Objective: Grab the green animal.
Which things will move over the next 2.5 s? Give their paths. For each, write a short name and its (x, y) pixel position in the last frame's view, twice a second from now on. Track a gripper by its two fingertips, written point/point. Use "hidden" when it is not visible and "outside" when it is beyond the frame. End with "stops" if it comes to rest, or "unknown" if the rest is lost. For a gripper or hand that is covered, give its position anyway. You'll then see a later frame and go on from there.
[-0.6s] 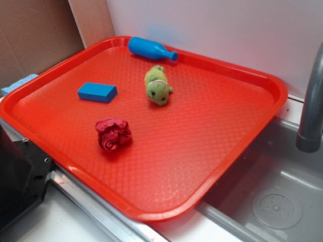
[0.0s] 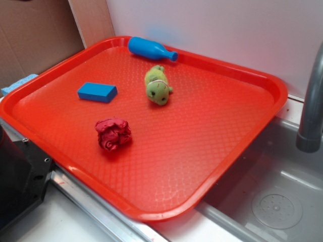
robot's right gripper: (6, 3)/(35, 9) (51, 24)/(93, 22) (92, 41)/(133, 33) (128, 69)/(166, 64) (149, 95)/(184, 93) (156, 100)/(178, 99)

